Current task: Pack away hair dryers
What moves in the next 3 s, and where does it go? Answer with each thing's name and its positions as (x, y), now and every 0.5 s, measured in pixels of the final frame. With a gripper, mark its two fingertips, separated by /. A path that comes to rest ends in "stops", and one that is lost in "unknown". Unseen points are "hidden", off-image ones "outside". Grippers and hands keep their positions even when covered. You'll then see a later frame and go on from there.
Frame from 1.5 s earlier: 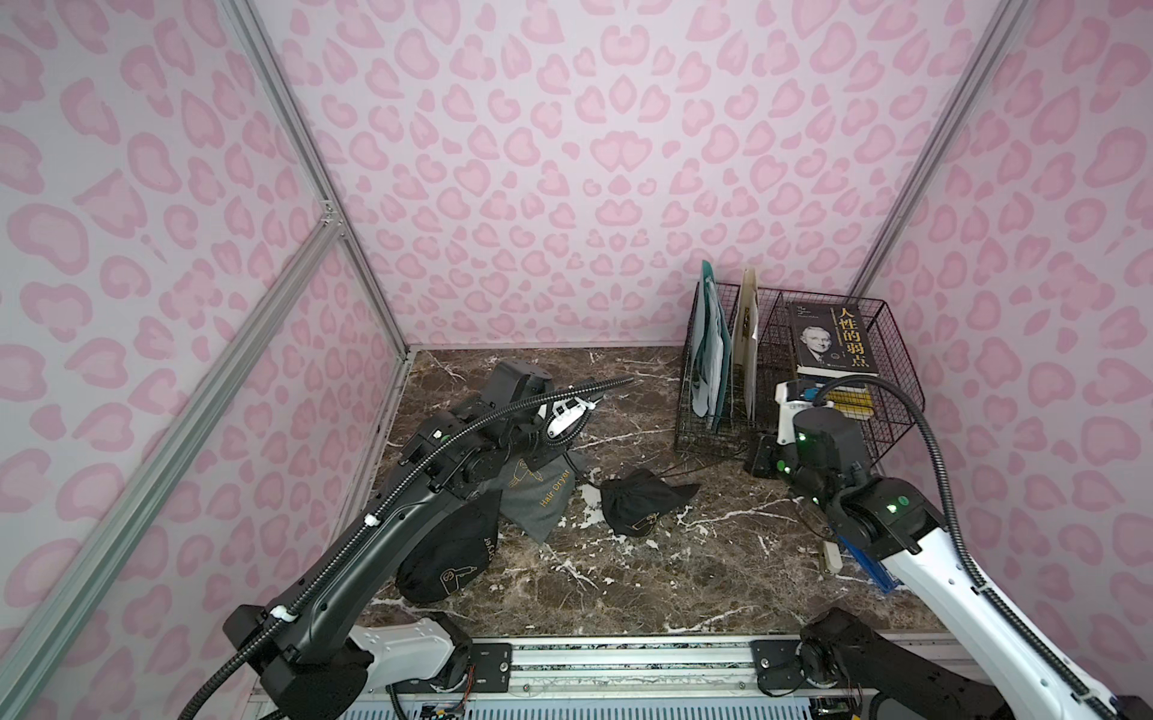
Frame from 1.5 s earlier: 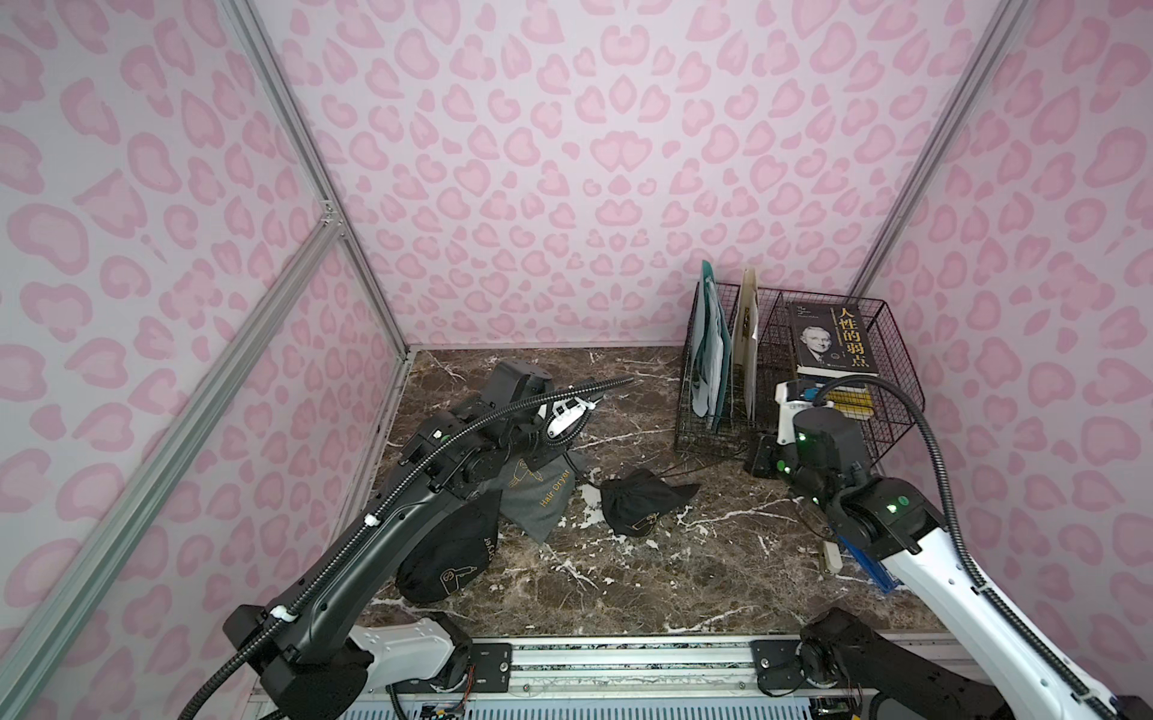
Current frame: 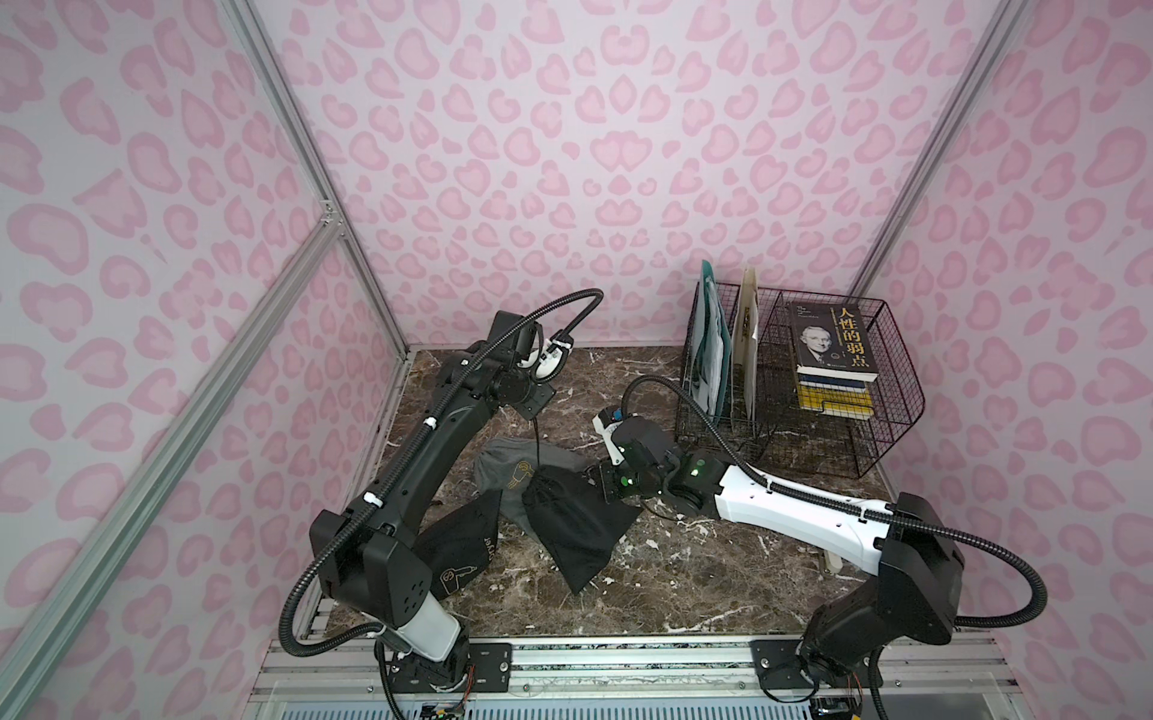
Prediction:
robot's left gripper: (535, 388)/(537, 389) (536, 435)/(550, 453) (527, 412)/(550, 435) (452, 464)/(502, 474) (451, 461)/(495, 462) (457, 453)/(500, 453) (460, 442)/(503, 443)
robot's right gripper: (592, 474)/(592, 474) (588, 502)/(603, 495) (659, 461)/(697, 449) (787, 457)/(833, 474) (795, 460)/(842, 479) (778, 444)/(826, 457) (777, 433)/(824, 445)

